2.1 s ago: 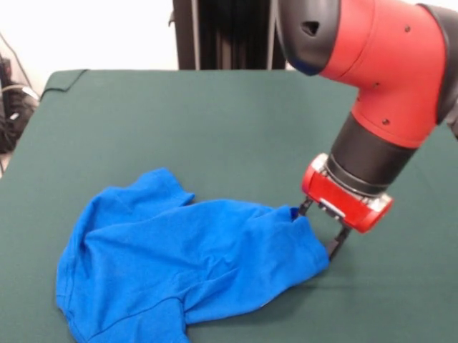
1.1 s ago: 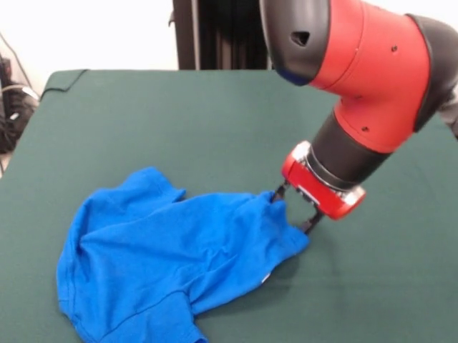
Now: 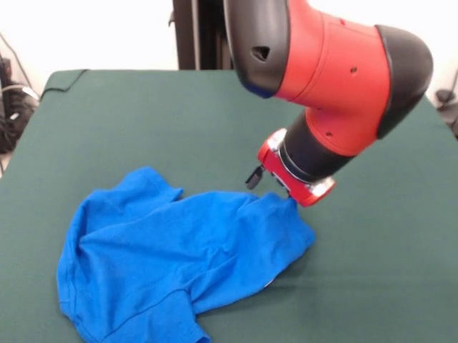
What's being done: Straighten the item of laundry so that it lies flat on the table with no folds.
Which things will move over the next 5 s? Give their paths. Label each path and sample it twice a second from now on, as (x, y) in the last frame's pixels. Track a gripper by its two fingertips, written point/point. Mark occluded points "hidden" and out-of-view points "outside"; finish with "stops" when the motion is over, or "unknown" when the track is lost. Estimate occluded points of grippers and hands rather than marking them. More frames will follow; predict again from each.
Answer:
blue T-shirt: (172, 254) (173, 255) (175, 257) (180, 254) (203, 237) (235, 204) (272, 176) (280, 174) (282, 175) (286, 175) (292, 173)
gripper: (270, 211)/(252, 190) (269, 217)/(255, 203) (265, 222)/(265, 222) (270, 216)/(270, 216) (289, 181)/(289, 181) (313, 146)/(313, 146) (354, 97)/(354, 97) (352, 106)/(351, 106) (354, 136)/(334, 125) (370, 146)/(349, 135) (452, 166)/(426, 153)

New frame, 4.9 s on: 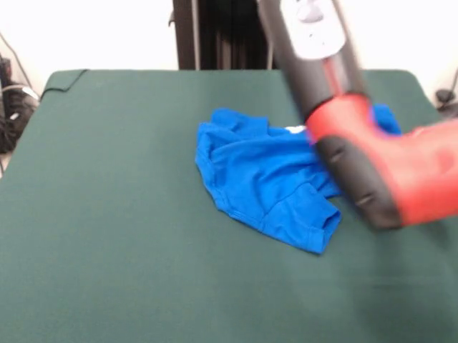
gripper: (413, 170)/(389, 158) outside outside outside outside outside outside outside/(436, 193) (437, 236)/(412, 216) (433, 241)/(408, 222) (411, 220)/(387, 199)

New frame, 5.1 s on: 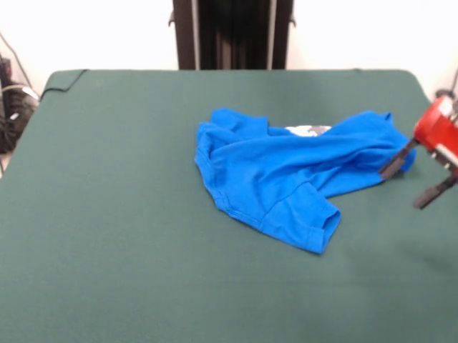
gripper: (413, 207)/(387, 184) (420, 195)/(390, 170) (389, 233)/(358, 209) (352, 246)/(321, 221) (309, 228)/(283, 203) (234, 229)/(213, 205) (229, 225)/(211, 202) (268, 218)/(249, 197) (295, 222)/(274, 202) (295, 237)/(276, 216) (297, 236)/(291, 230)

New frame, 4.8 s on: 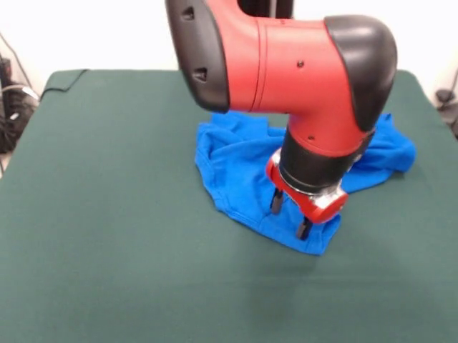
blue T-shirt: (295, 174) (295, 175) (295, 176) (285, 206) (264, 248) (258, 255) (256, 256) (257, 254) (259, 251) stops
gripper: (295, 237)/(277, 216) (294, 234)/(294, 234) (294, 235)/(294, 235) (285, 257)/(285, 257) (242, 330)/(242, 330) outside outside/(185, 324) outside/(186, 320) (238, 327)/(212, 303) (258, 313)/(233, 290) (267, 316)/(241, 293)

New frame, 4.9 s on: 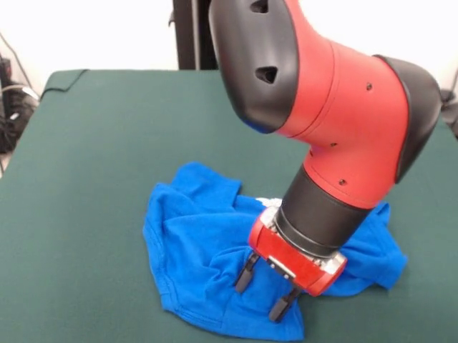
blue T-shirt: (262, 252) (261, 256) (260, 260) (260, 261) (259, 262) stops
gripper: (268, 318)/(242, 295) (270, 340)/(241, 316) outside outside outside outside outside outside outside outside (246, 316)/(219, 290)

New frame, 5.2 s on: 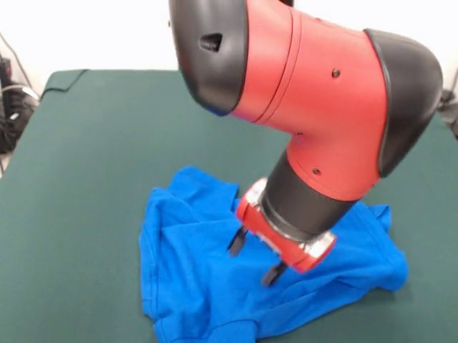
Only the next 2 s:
gripper: (258, 287)/(233, 263) (311, 202)/(290, 181) (344, 179)/(322, 161) (351, 212)/(329, 195) (365, 236)/(339, 220)

